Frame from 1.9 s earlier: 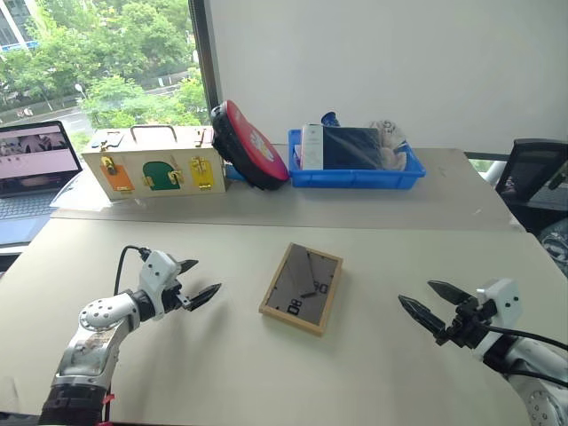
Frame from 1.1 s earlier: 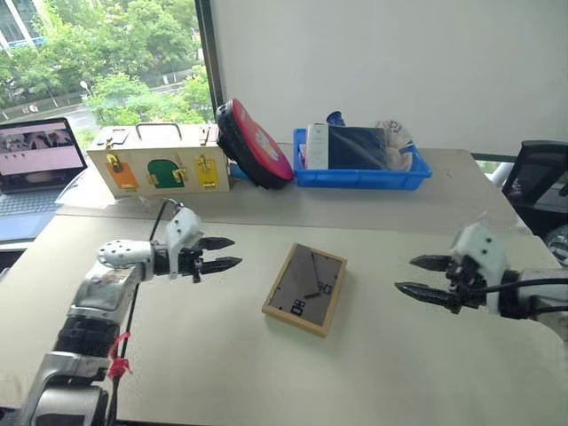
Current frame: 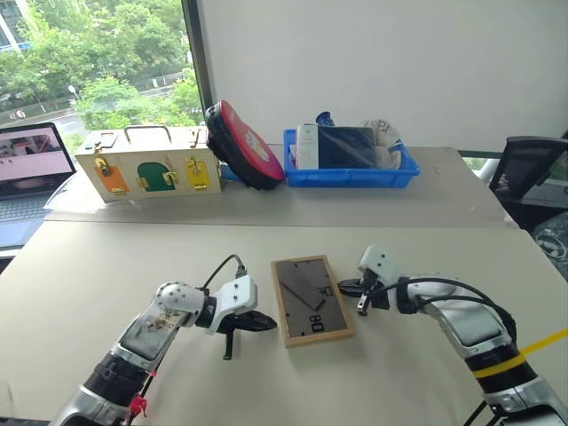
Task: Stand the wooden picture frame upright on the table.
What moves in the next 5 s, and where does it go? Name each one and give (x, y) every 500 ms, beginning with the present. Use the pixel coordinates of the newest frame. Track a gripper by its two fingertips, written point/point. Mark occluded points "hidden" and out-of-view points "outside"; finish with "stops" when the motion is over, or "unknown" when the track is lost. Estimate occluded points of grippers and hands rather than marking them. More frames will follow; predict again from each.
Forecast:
wooden picture frame: (311, 300) (310, 303) (307, 304) (306, 304) (306, 304) (302, 300) (299, 297) (298, 285) (305, 277) (305, 273) (315, 275)
left gripper: (275, 323)/(277, 326) (274, 312)/(275, 313) (272, 305)/(273, 306) (243, 298)/(248, 302) (268, 302)/(279, 302) (288, 308)/(301, 305) (289, 311)/(297, 310) (282, 301)/(290, 299) (290, 293)/(297, 291) (290, 289)/(297, 287) (297, 289)/(304, 288)
right gripper: (337, 283)/(337, 286) (339, 300)/(339, 302) (339, 309)/(339, 312) (358, 310)/(358, 312) (353, 307)/(352, 310) (336, 308)/(336, 311) (337, 302)/(336, 304) (353, 275)/(351, 278) (327, 260)/(318, 271) (312, 254)/(300, 271) (326, 266)/(310, 296)

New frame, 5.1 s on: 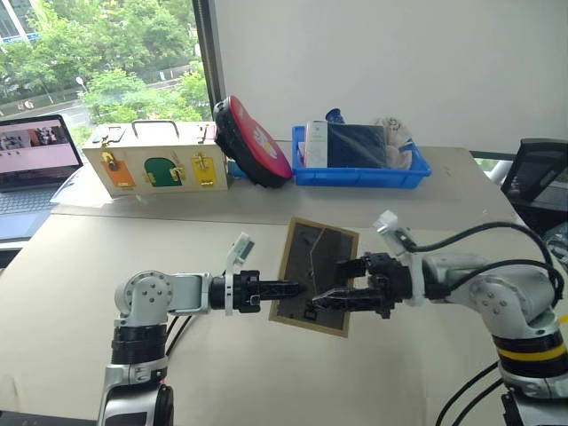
wooden picture frame: (317, 276) (304, 261) (314, 254) (316, 252) (311, 253) (327, 202) (299, 222) (296, 240) (300, 245) stops
left gripper: (298, 289)/(305, 288) (289, 276)/(296, 274) (296, 268)/(304, 265) (298, 266)/(305, 264) (276, 273)/(290, 271) (240, 247)/(248, 269) (244, 263)/(253, 297) (235, 268)/(248, 304) (219, 262)/(236, 294) (214, 261)/(232, 290) (209, 256)/(229, 281)
right gripper: (329, 268)/(312, 301) (382, 241)/(366, 274) (349, 227)/(342, 258) (337, 230)/(339, 248) (334, 233)/(337, 245) (342, 218)/(335, 233) (319, 241)/(314, 246) (316, 254)/(310, 259) (319, 261)/(316, 271) (335, 266)/(334, 285) (380, 263)/(370, 286)

